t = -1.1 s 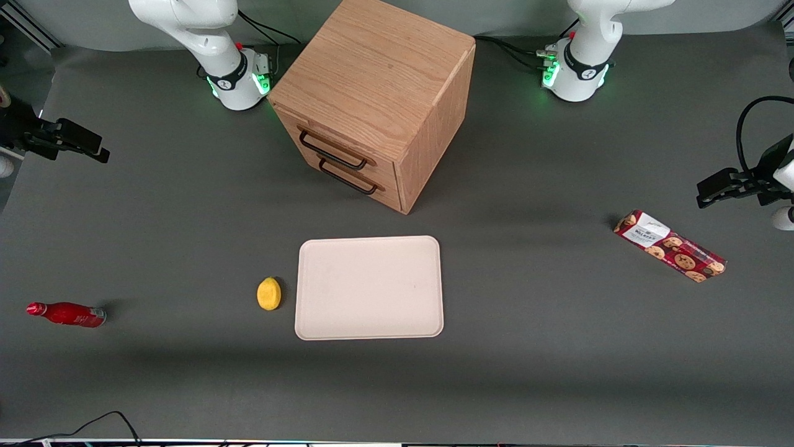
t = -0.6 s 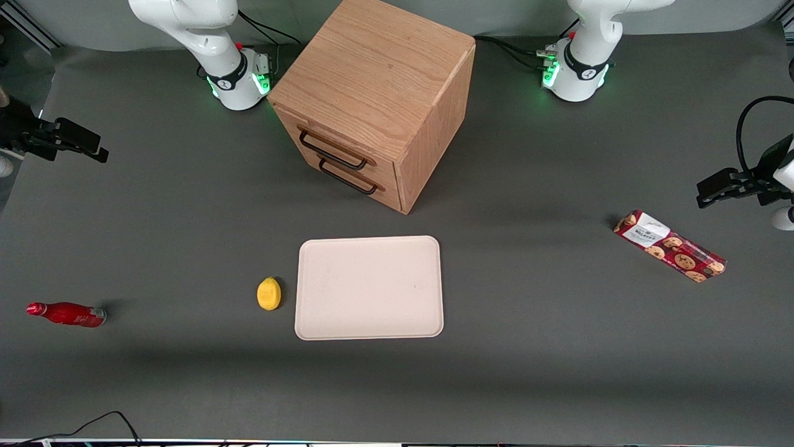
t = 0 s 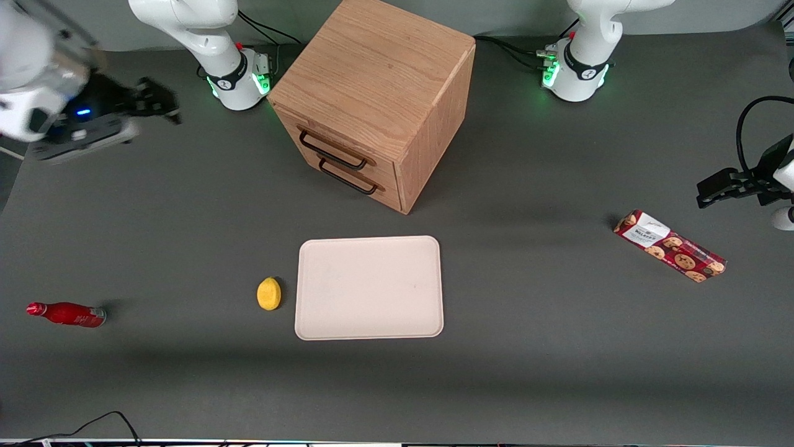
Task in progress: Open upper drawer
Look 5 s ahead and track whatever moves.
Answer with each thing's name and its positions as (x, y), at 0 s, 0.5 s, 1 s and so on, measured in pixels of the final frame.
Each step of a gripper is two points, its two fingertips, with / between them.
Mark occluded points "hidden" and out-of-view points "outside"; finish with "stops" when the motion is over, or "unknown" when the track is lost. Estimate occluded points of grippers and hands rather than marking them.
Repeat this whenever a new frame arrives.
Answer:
wooden upper drawer: (368, 102) (368, 102) (368, 102) (368, 102) (368, 102) (368, 102) (366, 106) (356, 121) (336, 151) (318, 179) (308, 195)
gripper: (132, 138)/(179, 120) (217, 116)/(257, 87) (279, 137)/(304, 99) (294, 165)/(315, 128) (306, 175)/(327, 142) (318, 184)/(338, 152) (313, 192)/(334, 160) (300, 207)/(321, 176) (275, 239)/(297, 208) (237, 274)/(260, 242) (209, 265)/(234, 231)

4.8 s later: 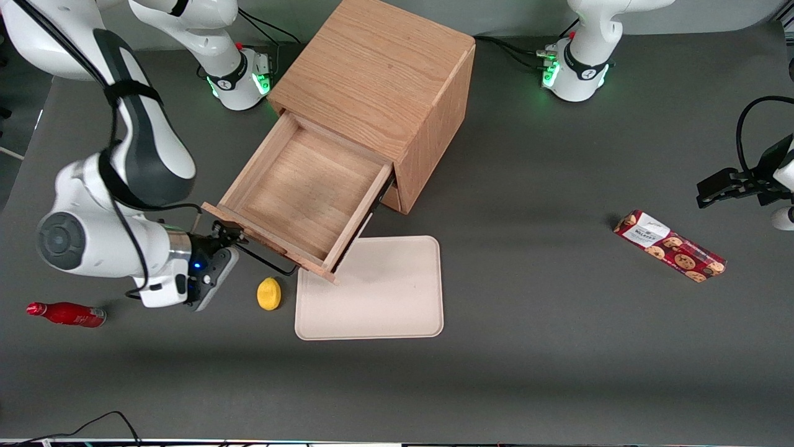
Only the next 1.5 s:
gripper: (222, 278)/(245, 245) (135, 209)/(176, 183) (82, 121)/(128, 112) (81, 127)/(126, 127)

